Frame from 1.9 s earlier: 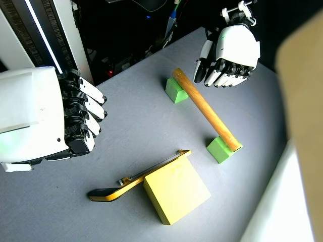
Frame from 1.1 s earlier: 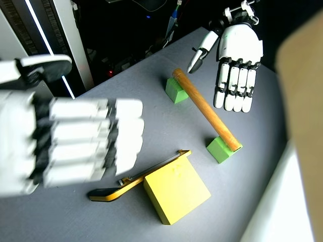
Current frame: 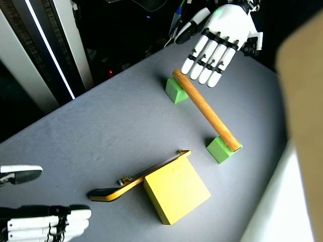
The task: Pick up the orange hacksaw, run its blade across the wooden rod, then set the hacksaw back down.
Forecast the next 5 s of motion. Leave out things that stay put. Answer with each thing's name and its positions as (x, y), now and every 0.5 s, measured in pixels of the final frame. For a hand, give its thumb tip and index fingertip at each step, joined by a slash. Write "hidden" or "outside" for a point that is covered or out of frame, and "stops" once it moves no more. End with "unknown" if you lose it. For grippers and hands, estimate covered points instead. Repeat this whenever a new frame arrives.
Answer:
orange hacksaw with black handle: (137, 178) (137, 178) (137, 178) (137, 178) (137, 178) (137, 178) (137, 178) (137, 178) (137, 178) (137, 178) (130, 170)
left robot hand: (42, 170)/(91, 211) (28, 179)/(70, 231) (32, 191)/(57, 241) (51, 196)/(90, 241) (73, 185)/(117, 217) (87, 180)/(135, 208) (101, 177)/(147, 202) (107, 174)/(151, 197) (110, 174)/(153, 197) (110, 172)/(153, 198) (116, 177)/(130, 176)
right robot hand: (176, 42)/(183, 73) (172, 35)/(177, 66) (167, 21)/(167, 53) (169, 31)/(170, 64) (179, 40)/(183, 74) (175, 39)/(179, 72) (170, 42)/(173, 73) stops

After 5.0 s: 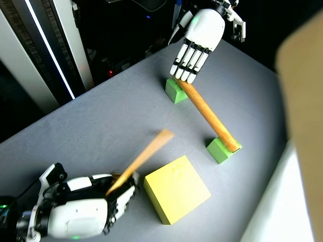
orange hacksaw with black handle: (130, 170) (124, 162) (123, 151) (138, 140) (158, 133) (171, 125) (178, 109) (180, 103) (188, 115) (188, 110) (197, 107)
left robot hand: (116, 177)/(130, 176) (112, 171)/(125, 167) (106, 161)/(121, 157) (117, 149)/(134, 147) (134, 142)/(153, 141) (146, 133)/(166, 132) (156, 118)/(175, 116) (159, 109)/(178, 108) (166, 123)/(183, 124) (168, 117)/(184, 117) (174, 115)/(191, 116)

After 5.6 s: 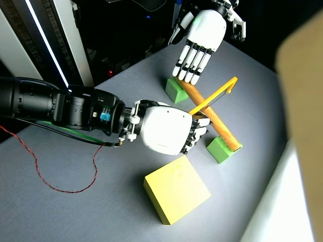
orange hacksaw with black handle: (206, 103) (218, 91) (220, 82) (198, 95) (175, 108) (154, 116) (132, 124) (120, 129) (121, 132) (123, 134) (124, 141)
left robot hand: (183, 113)/(200, 115) (194, 104)/(209, 105) (199, 94)/(214, 94) (172, 106)/(189, 108) (145, 118)/(164, 122) (128, 123)/(146, 126) (110, 128)/(128, 131) (99, 129)/(119, 134) (99, 124)/(123, 135) (99, 119)/(127, 137) (103, 110)/(139, 130)

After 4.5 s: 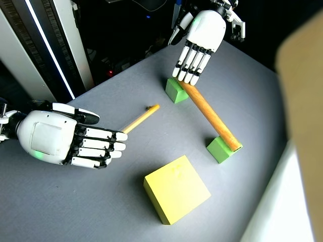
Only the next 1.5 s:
orange hacksaw with black handle: (123, 134) (124, 141) (125, 146) (125, 146)
left robot hand: (99, 119)/(127, 137) (103, 110)/(139, 130) (111, 106)/(148, 121) (135, 118)/(147, 107)
right robot hand: (169, 44)/(174, 77) (170, 47)/(177, 81) (172, 52)/(182, 86) (179, 57)/(196, 93)

